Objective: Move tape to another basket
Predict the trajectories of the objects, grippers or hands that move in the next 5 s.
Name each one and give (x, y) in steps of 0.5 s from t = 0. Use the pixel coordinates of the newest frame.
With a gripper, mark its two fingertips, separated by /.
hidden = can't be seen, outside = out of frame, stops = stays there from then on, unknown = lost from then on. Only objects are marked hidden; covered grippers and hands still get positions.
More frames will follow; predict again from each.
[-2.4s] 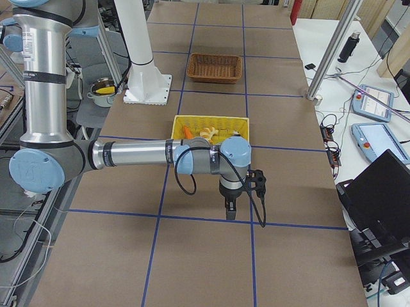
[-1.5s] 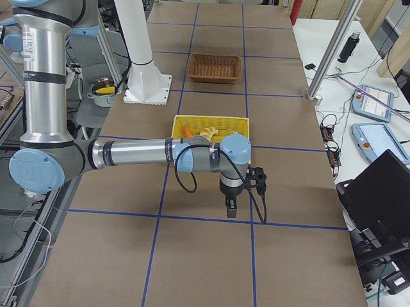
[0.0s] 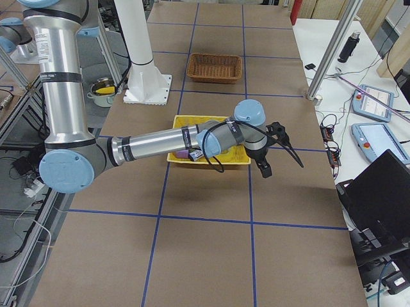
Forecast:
yellow tape roll: hidden hidden hidden (222, 150) (222, 150) (224, 148) (225, 147) (227, 141) (235, 124) (243, 107) (246, 89)
robot's left gripper: outside outside outside/(240, 3) (243, 2)/(240, 7) (243, 2)/(240, 7) (243, 2)/(240, 7) (243, 2)/(239, 7) (243, 2)/(239, 7) (244, 2)/(240, 7) (250, 9)/(247, 13) (252, 23)/(250, 25)
robot's right gripper: (255, 158)/(265, 176) (246, 139)/(255, 155) (238, 134)/(243, 148) (233, 137)/(239, 150) (231, 145)/(237, 155) (228, 149)/(234, 158) (229, 152)/(231, 155) (232, 147)/(234, 150) (241, 132)/(243, 135) (250, 110)/(251, 114) (248, 92)/(249, 96)

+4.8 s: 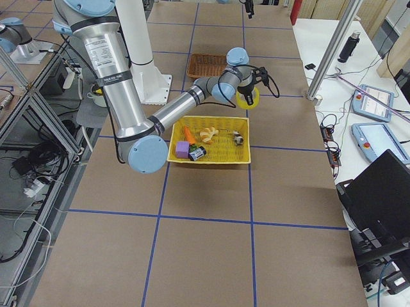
yellow tape roll: (248, 97) (243, 79) (238, 65) (235, 60) (231, 55) (227, 53) (226, 52) hidden hidden hidden (224, 65)
robot's left gripper: (253, 17)/(251, 20) (247, 31)/(245, 31) (235, 38)/(232, 35) (229, 41)/(226, 36) (229, 43)/(227, 38) (229, 46)/(226, 41) (228, 47)/(227, 44) (228, 47)/(227, 44) (227, 48)/(227, 45) (226, 55)/(227, 53) (226, 63)/(226, 60)
robot's right gripper: (250, 100)/(251, 103) (245, 81)/(245, 84) (240, 67)/(241, 70) (235, 59)/(236, 63) (230, 57)/(231, 60) (227, 54)/(228, 57) (226, 53)/(227, 57) (225, 48)/(228, 56) (233, 53)/(237, 68) (253, 82)/(258, 95) (258, 103)/(267, 119)

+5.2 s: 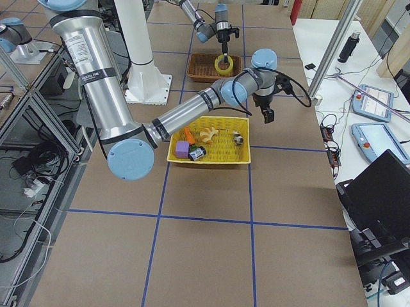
robot's left gripper: (226, 64)/(226, 62) (227, 59)/(225, 56) (242, 40)/(240, 37) (254, 22)/(252, 23) (254, 2)/(251, 7) outside outside outside outside stops
robot's right gripper: (258, 107)/(267, 123) (257, 109)/(266, 124) (253, 125)/(261, 141) (247, 161)/(253, 181) (236, 184)/(240, 206) (230, 189)/(234, 210) (230, 191)/(233, 213) (227, 191)/(230, 213) (225, 191)/(228, 212) (223, 190)/(227, 212) (221, 189)/(225, 210)

